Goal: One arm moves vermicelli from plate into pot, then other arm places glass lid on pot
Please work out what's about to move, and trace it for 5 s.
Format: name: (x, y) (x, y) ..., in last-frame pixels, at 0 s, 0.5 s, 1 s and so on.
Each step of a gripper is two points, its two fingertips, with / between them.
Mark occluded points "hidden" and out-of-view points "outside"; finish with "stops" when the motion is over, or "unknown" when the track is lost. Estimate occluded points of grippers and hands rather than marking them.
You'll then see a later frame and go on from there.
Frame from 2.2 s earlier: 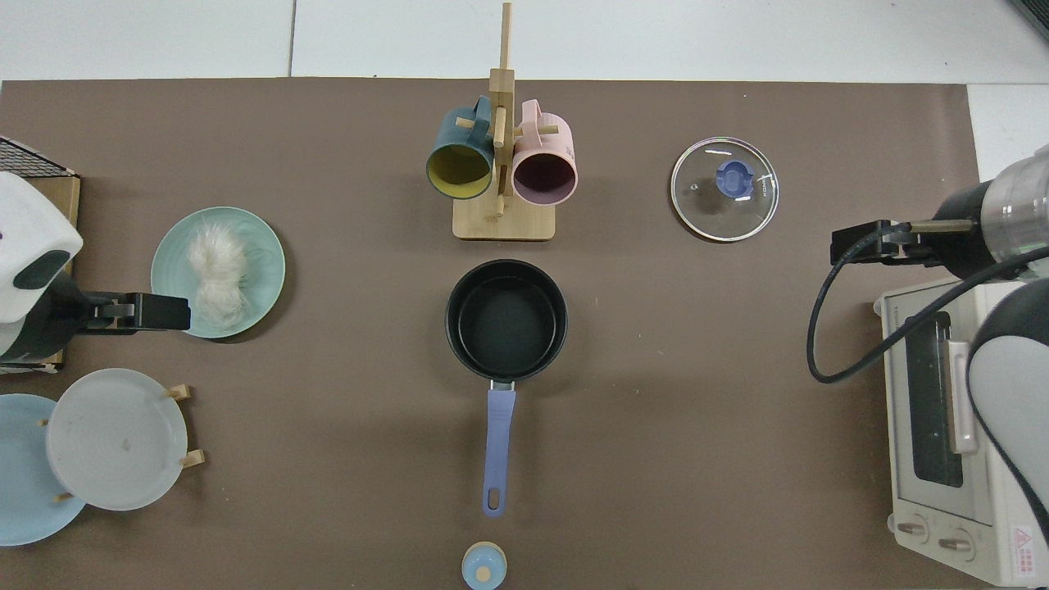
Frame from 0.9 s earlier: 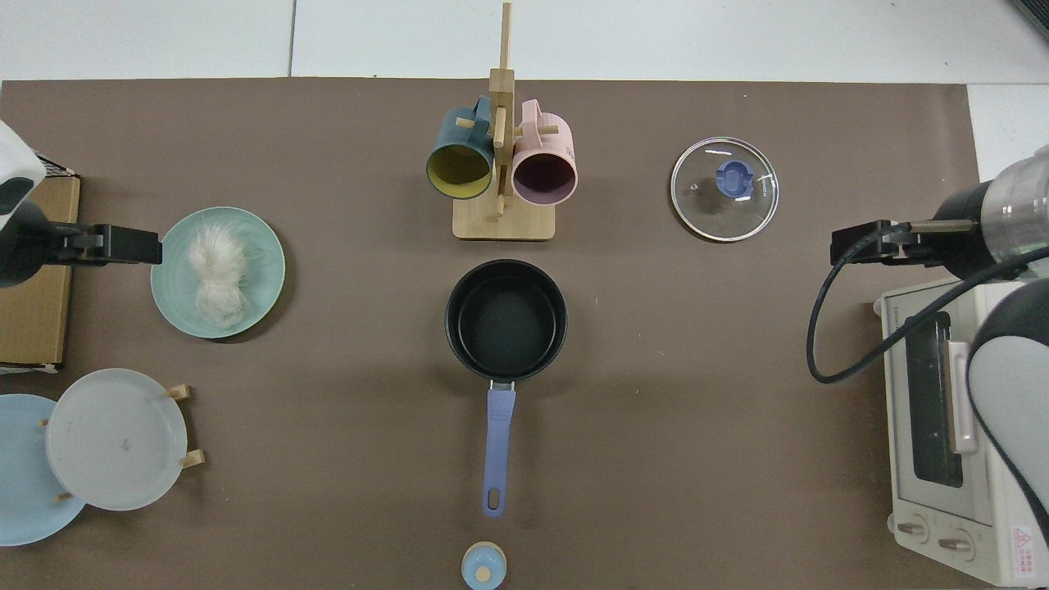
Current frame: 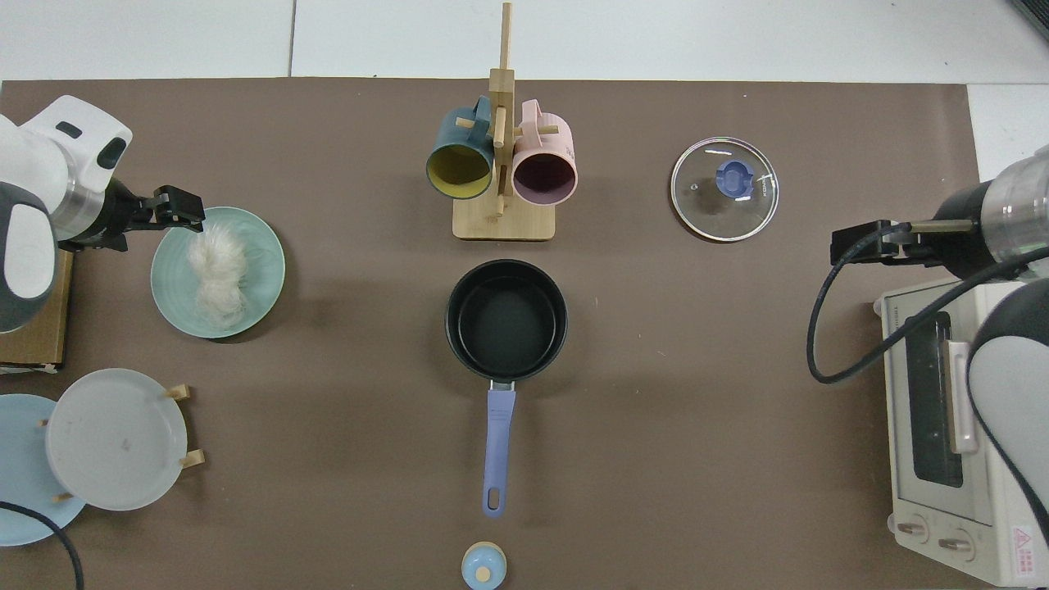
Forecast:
white vermicelli bundle: (218, 274) (218, 274) (218, 274) (219, 274) (188, 270) (263, 293) (398, 308) (489, 312) (505, 321) stops
robot's left gripper: (194, 225)/(123, 243) (236, 246)/(178, 267) (246, 264)/(190, 287) (236, 264)/(207, 275) (203, 254)/(174, 258) (255, 284)/(220, 288) (466, 301)/(435, 306) (506, 298)/(479, 303) (519, 309)/(494, 314) (525, 322)/(501, 325) (538, 308)/(486, 319)
robot's right gripper: (926, 257)/(839, 255) (926, 257)/(839, 255) (926, 257)/(839, 255) (926, 257)/(839, 255) (926, 257)/(839, 255) (926, 257)/(839, 255) (939, 257)/(851, 253) (909, 208)/(828, 203) (832, 162)/(764, 161) (791, 158)/(729, 158) (758, 163)/(700, 167)

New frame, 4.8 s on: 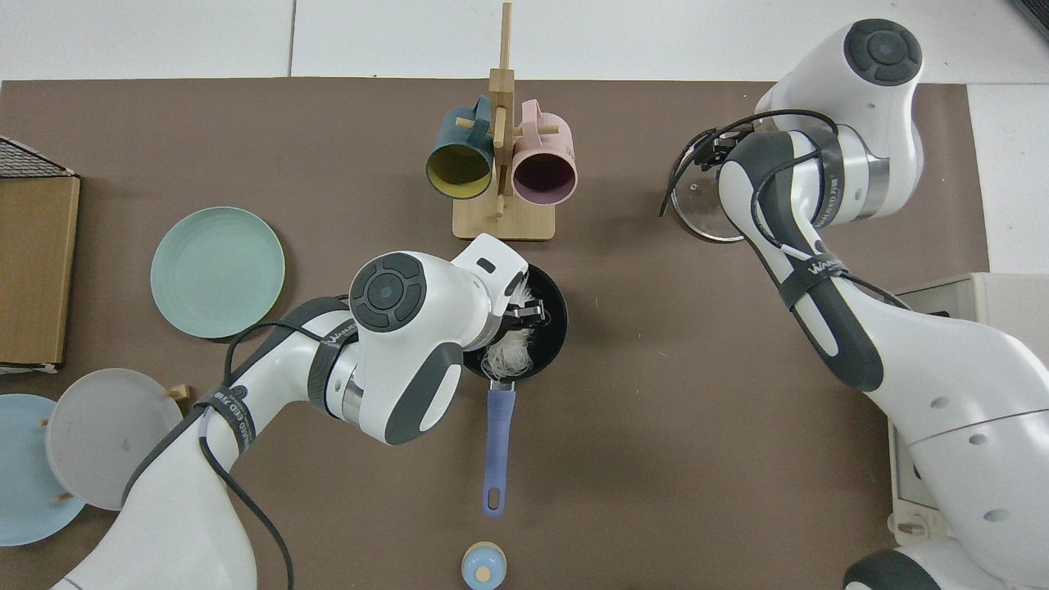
glass lid with blue knob: (724, 188) (724, 188) (724, 188) (726, 188) (717, 197) (645, 262) (553, 312) (515, 318) (508, 320) stops
robot's left gripper: (528, 321)/(497, 326) (524, 285)/(461, 301) (350, 274)/(268, 280) (193, 294)/(107, 288) (154, 292)/(67, 287) (126, 295)/(32, 287) (129, 273)/(35, 277) stops
robot's right gripper: (764, 162)/(706, 164) (764, 165)/(707, 169) (764, 171)/(715, 174) (751, 171)/(715, 174) (762, 178)/(722, 180) (715, 254)/(669, 251) (591, 301)/(547, 297) (544, 315)/(502, 312) (532, 313)/(491, 310) (528, 305)/(487, 302) (543, 299)/(480, 293)

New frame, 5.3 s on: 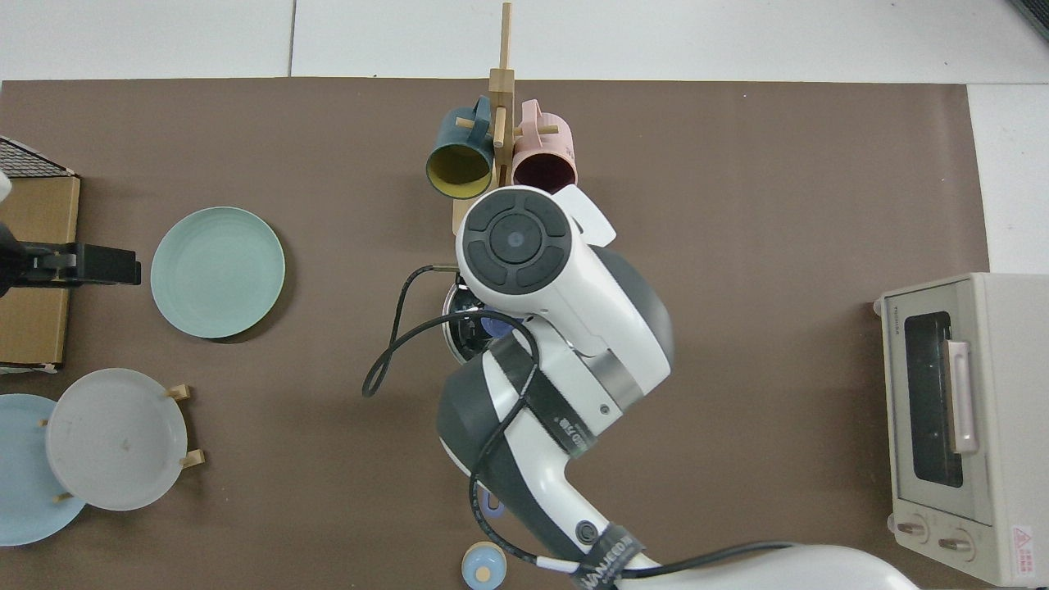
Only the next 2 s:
robot's right gripper: (566, 286)/(496, 278) (801, 256)/(707, 251) (944, 290)/(849, 290) (934, 280)/(843, 281) (929, 278)/(839, 279)

